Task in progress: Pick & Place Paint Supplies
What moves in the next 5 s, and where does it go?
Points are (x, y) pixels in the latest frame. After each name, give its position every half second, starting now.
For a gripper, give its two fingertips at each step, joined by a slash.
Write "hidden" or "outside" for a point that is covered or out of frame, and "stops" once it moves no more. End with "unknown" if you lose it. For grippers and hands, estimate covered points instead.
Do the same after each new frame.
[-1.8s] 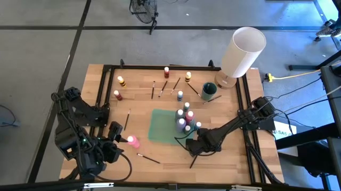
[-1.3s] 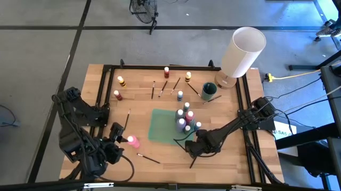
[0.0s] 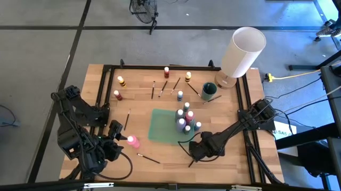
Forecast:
black paintbrush: (196, 158) (196, 158) (196, 158) (196, 158) (196, 158) (198, 160) (202, 162) (205, 163) (206, 164) (207, 165) (208, 140)
robot's left gripper: (127, 139)/(124, 146) (127, 139)/(123, 146) (127, 139)/(124, 146) (127, 139)/(124, 146) (127, 139)/(124, 146) (127, 139)/(123, 146) (127, 139)/(123, 146) (127, 139)/(124, 146) (127, 139)/(124, 147) (126, 140)/(122, 148) (131, 130)/(130, 138)
robot's right gripper: (200, 151)/(209, 152) (201, 152)/(210, 153) (201, 152)/(209, 153) (202, 152)/(208, 153) (202, 153)/(207, 153) (203, 152)/(206, 153) (204, 152)/(205, 152) (204, 152)/(204, 152) (206, 152)/(206, 152) (205, 142)/(205, 142) (198, 116)/(198, 116)

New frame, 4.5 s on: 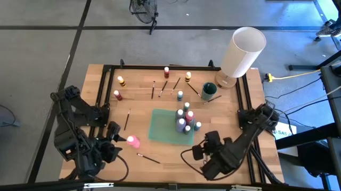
black paintbrush: (207, 165) (208, 140) (210, 114) (216, 90) (238, 72) (236, 81) (227, 87) (222, 86) (217, 87) (214, 87) (212, 88)
robot's left gripper: (126, 140)/(122, 148) (131, 130)/(130, 138) (137, 134)/(137, 142) (140, 141)/(141, 151) (142, 138)/(143, 148) (144, 136)/(146, 144) (148, 129)/(150, 137) stops
robot's right gripper: (205, 142)/(205, 142) (198, 116)/(198, 116) (210, 98)/(210, 98) (219, 87)/(219, 87) (244, 68)/(244, 68) (240, 80)/(240, 80) (229, 85)/(229, 85) (225, 85)/(225, 85) (219, 84)/(219, 84) (214, 84)/(214, 84) (211, 85)/(211, 85)

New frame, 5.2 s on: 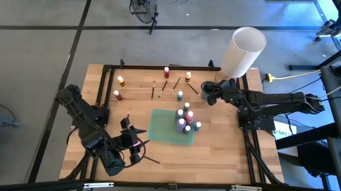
robot's left gripper: (147, 131)/(150, 140) (147, 131)/(150, 140) (147, 133)/(149, 142) (141, 150)/(142, 158) (129, 140)/(130, 147) (128, 137)/(128, 142) (130, 138)/(130, 142) (129, 138)/(130, 144) (130, 137)/(130, 148) (136, 149)/(136, 161) (128, 140)/(129, 150)
robot's right gripper: (210, 85)/(210, 85) (208, 87)/(210, 85) (204, 85)/(210, 80) (200, 91)/(205, 84) (200, 92)/(204, 85) (200, 92)/(204, 85) (199, 93)/(204, 86) (199, 93)/(204, 86) (200, 92)/(205, 85) (200, 92)/(204, 85) (197, 95)/(201, 88)

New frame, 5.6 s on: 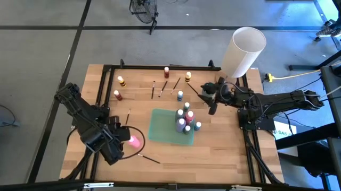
robot's left gripper: (123, 131)/(124, 142) (127, 131)/(128, 141) (130, 131)/(131, 142) (127, 131)/(128, 142) (128, 134)/(129, 145) (131, 134)/(131, 145) (131, 134)/(131, 145) (132, 134)/(132, 144) (131, 134)/(131, 144) (132, 137)/(131, 144) (132, 139)/(131, 143)

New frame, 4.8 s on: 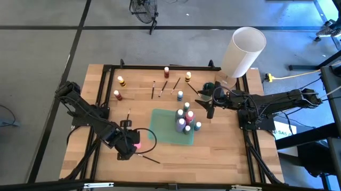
pink paint bottle: (135, 143) (135, 142) (136, 141) (136, 133) (147, 122) (158, 114) (165, 113) (169, 114) (172, 116) stops
robot's left gripper: (132, 139)/(131, 144) (132, 139)/(131, 143) (130, 135)/(130, 140) (131, 128)/(131, 133) (140, 115)/(139, 120) (156, 108)/(155, 112) (165, 106)/(163, 110) (168, 108)/(167, 111) (172, 107)/(170, 111) (172, 110)/(170, 114) (172, 110)/(170, 116)

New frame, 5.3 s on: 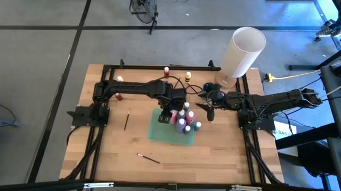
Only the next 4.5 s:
robot's left gripper: (172, 110)/(170, 116) (172, 109)/(170, 116) (172, 110)/(171, 116) (172, 110)/(170, 117) (172, 109)/(170, 117) (171, 107)/(169, 116) (162, 104)/(162, 114) (150, 88)/(151, 100) (132, 68)/(136, 81) (123, 69)/(128, 79)
robot's right gripper: (195, 104)/(198, 96) (196, 105)/(198, 97) (196, 105)/(198, 97) (196, 105)/(198, 97) (196, 105)/(198, 97) (196, 105)/(198, 97) (197, 109)/(199, 101) (196, 109)/(198, 101) (201, 88)/(206, 81) (216, 82)/(220, 74)

